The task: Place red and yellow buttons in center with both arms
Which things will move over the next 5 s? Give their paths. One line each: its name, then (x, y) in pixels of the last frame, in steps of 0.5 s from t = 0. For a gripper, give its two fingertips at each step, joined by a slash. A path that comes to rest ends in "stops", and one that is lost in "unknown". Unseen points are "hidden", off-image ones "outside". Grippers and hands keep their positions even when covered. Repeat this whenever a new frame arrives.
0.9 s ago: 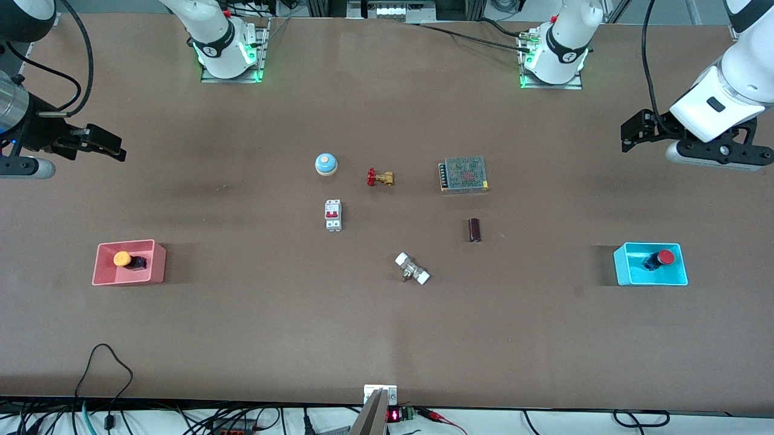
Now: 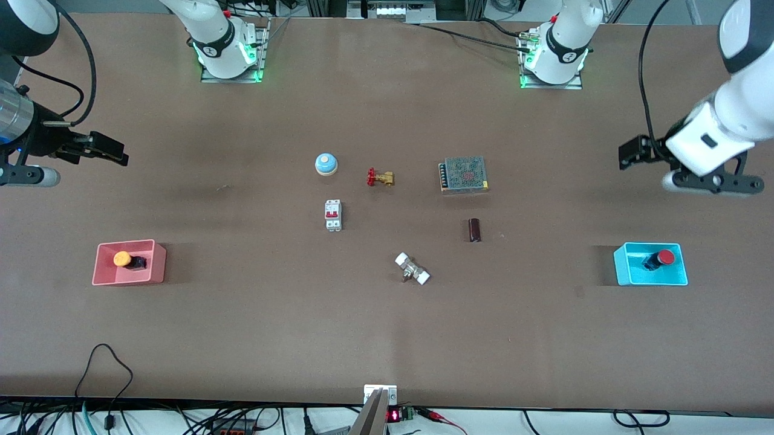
red push button: (659, 260) (659, 260) (659, 260) (659, 260) (659, 260) (659, 260) (659, 260) (665, 257) (615, 239) (563, 222) (554, 224)
robot's left gripper: (622, 166)/(669, 170) (644, 227)/(687, 226) (648, 254)/(684, 250) (647, 259)/(676, 256) (651, 264)/(681, 262) (646, 259)/(670, 257) (653, 262)/(666, 261) (663, 263)/(677, 262) (613, 238)/(628, 239) (553, 221)/(566, 224) (555, 224)/(568, 222)
robot's right gripper: (80, 160)/(124, 162) (81, 180)/(124, 183) (84, 214)/(126, 215) (78, 243)/(117, 241) (89, 259)/(127, 255) (96, 264)/(133, 258) (99, 265)/(135, 259) (104, 265)/(140, 259) (111, 264)/(143, 258) (119, 263)/(138, 260) (124, 263)/(138, 261)

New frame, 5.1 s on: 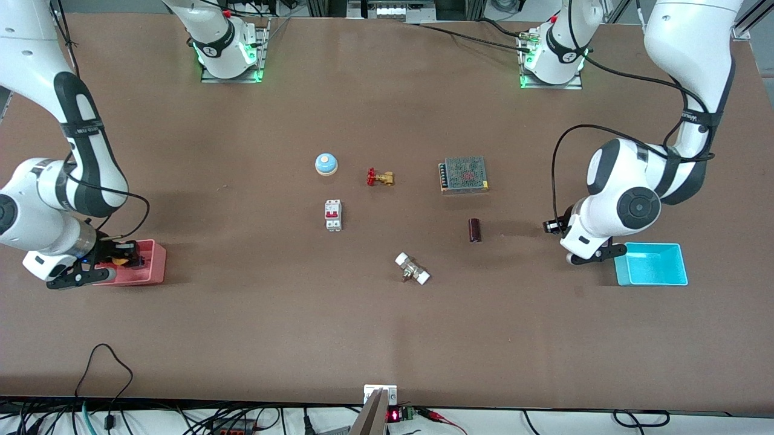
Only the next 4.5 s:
yellow push button: (127, 259) (125, 231) (225, 228) (245, 237) (262, 233) (269, 233) stops
robot's left gripper: (552, 226)/(565, 223) (541, 229)/(552, 223) (541, 226)/(551, 220) (538, 229)/(557, 216) (560, 228)/(593, 217) (595, 217)/(638, 225) (621, 183)/(669, 195) (639, 162)/(690, 171) (635, 159)/(684, 168) (631, 156)/(679, 166)
robot's right gripper: (122, 261)/(136, 259) (121, 235)/(137, 232) (220, 230)/(234, 229) (241, 238)/(254, 237) (256, 237)/(269, 235) (257, 236)/(273, 234) (253, 237)/(276, 234) (238, 243)/(271, 239) (165, 222)/(205, 222) (64, 169)/(110, 175)

